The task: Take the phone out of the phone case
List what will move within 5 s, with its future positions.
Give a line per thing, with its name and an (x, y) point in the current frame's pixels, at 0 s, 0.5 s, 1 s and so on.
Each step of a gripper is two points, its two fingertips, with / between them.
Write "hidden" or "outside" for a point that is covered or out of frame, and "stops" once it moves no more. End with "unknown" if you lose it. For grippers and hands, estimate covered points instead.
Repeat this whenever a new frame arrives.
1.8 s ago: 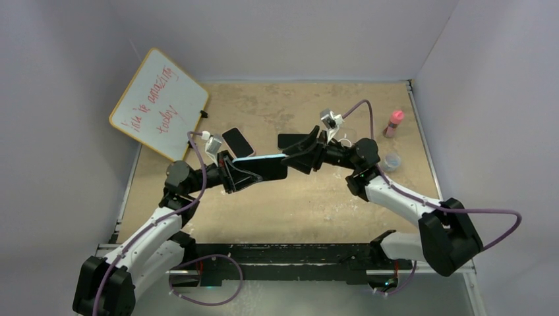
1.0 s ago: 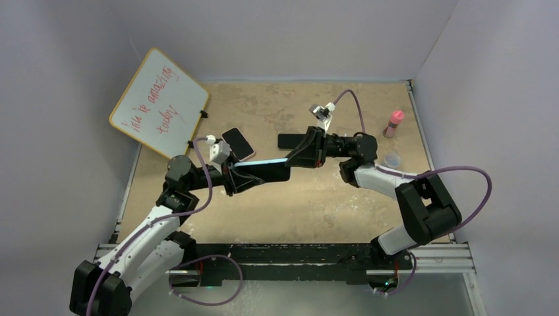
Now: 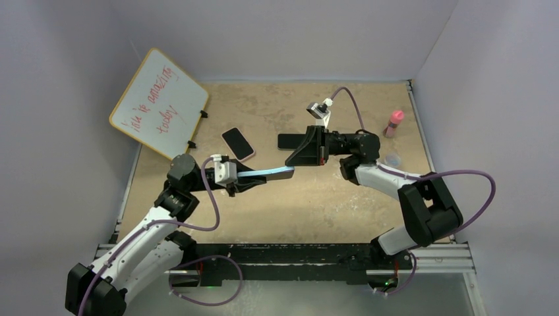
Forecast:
black phone with purple edge: (266, 175) (266, 177) (266, 177) (266, 177) (266, 180) (266, 182) (265, 181) (264, 180) (261, 172) (258, 165) (256, 159)
light blue phone case: (266, 174) (266, 176) (266, 176) (266, 176) (265, 179) (265, 181) (263, 178) (262, 175) (260, 169) (257, 163) (255, 157)
robot's left gripper: (266, 176)/(267, 180) (267, 177)/(267, 181) (267, 176)/(268, 180) (268, 178)/(268, 183) (268, 181)/(268, 186) (269, 184)/(268, 188) (268, 187)/(267, 191) (267, 185)/(267, 189) (264, 176)/(265, 180) (261, 170)/(262, 172) (260, 165)/(261, 167)
robot's right gripper: (286, 163)/(285, 162) (289, 166)/(285, 163) (292, 169)/(287, 164) (291, 169)/(288, 166) (290, 175)/(288, 172) (287, 176)/(284, 174) (283, 173)/(281, 172) (278, 161)/(277, 159) (277, 167)/(276, 161) (278, 166)/(278, 159) (278, 159)/(277, 154)

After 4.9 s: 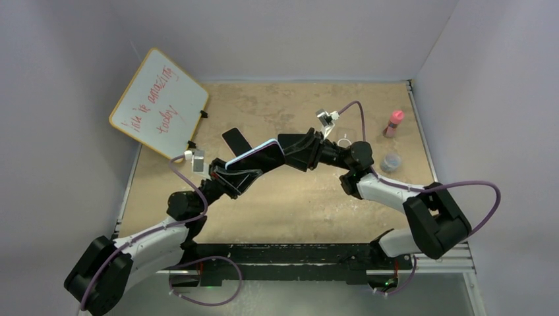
black phone with purple edge: (256, 159) (256, 158) (256, 156) (255, 161) (259, 173) (267, 187) (271, 194) stops
light blue phone case: (255, 157) (255, 156) (256, 155) (255, 160) (259, 173) (267, 187) (271, 194) stops
robot's left gripper: (260, 165)/(260, 168) (263, 162)/(264, 164) (263, 158)/(264, 160) (252, 165)/(258, 166) (244, 171)/(260, 175) (237, 174)/(257, 180) (252, 172)/(273, 183) (268, 174)/(288, 188) (271, 171)/(291, 184) (265, 174)/(285, 187) (266, 178)/(286, 192)
robot's right gripper: (278, 159)/(277, 154) (272, 158)/(272, 154) (271, 153)/(271, 152) (266, 163)/(266, 163) (269, 173)/(269, 173) (280, 186)/(281, 186) stops

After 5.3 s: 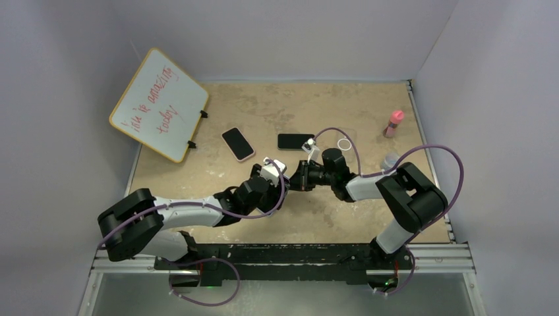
black phone with purple edge: (273, 194) (273, 194) (271, 192) (265, 186) (257, 186) (255, 187) (263, 186) (277, 177) (281, 169) stops
light blue phone case: (273, 194) (273, 194) (273, 192) (277, 189) (300, 185) (314, 187) (316, 192) stops
robot's left gripper: (268, 179)/(286, 191) (269, 179)/(285, 190) (265, 179)/(282, 191) (262, 172)/(279, 184) (248, 171)/(266, 180) (250, 176)/(268, 185) (254, 174)/(271, 184) (276, 164)/(290, 177) (287, 158)/(298, 173) (273, 153)/(291, 157) (271, 165)/(286, 154)
robot's right gripper: (282, 186)/(283, 186) (282, 185)/(283, 185) (282, 183)/(283, 183) (284, 181)/(285, 181) (309, 174)/(310, 175) (328, 190)/(334, 193) (326, 195)/(338, 200) (325, 193)/(343, 198) (324, 191)/(341, 195) (311, 187)/(326, 186) (293, 180)/(304, 175)

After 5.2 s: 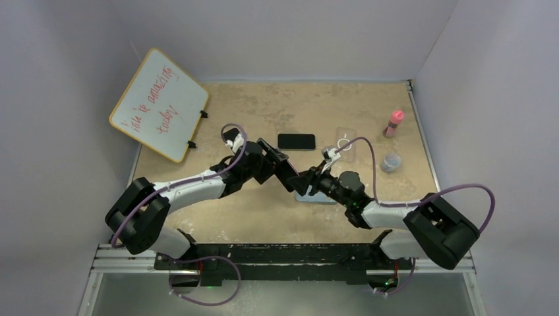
black phone with purple edge: (281, 170) (281, 170) (288, 161) stops
robot's left gripper: (275, 169)/(286, 156) (273, 170)/(283, 157) (245, 160)/(266, 158) (221, 139)/(247, 143) (203, 140)/(230, 146) (194, 137)/(222, 141) stops
robot's right gripper: (288, 178)/(296, 174) (291, 175)/(291, 174) (298, 165)/(298, 165) (297, 161)/(297, 161) (301, 165)/(304, 163) (309, 161)/(320, 154) (283, 154)/(296, 144) (275, 156)/(287, 146) (272, 165)/(284, 154) (264, 189)/(276, 176) (281, 181)/(295, 171)

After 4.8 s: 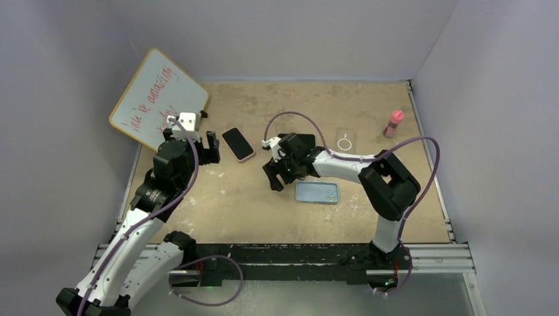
light blue phone case: (316, 192) (316, 192) (316, 192) (318, 193) (332, 185) (346, 172) (361, 151) (367, 145) stops
robot's right gripper: (273, 187)/(285, 176) (290, 174)/(305, 166) (292, 178)/(308, 172) (293, 192)/(299, 190) (315, 184)/(315, 184) (335, 158)/(335, 158) (357, 124)/(357, 124) (365, 122)/(365, 122) (354, 125)/(368, 131) (349, 139)/(363, 144) (344, 137)/(357, 142)

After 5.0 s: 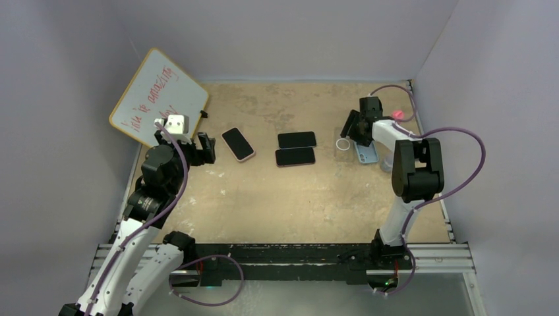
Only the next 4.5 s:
robot's right gripper: (344, 136)/(357, 142) (350, 126)/(366, 133) (358, 126)/(374, 134) (355, 132)/(371, 140) (341, 139)/(356, 146) (337, 138)/(353, 145) (312, 135)/(329, 138) (303, 136)/(319, 138) (295, 135)/(311, 136) (299, 136)/(317, 137)

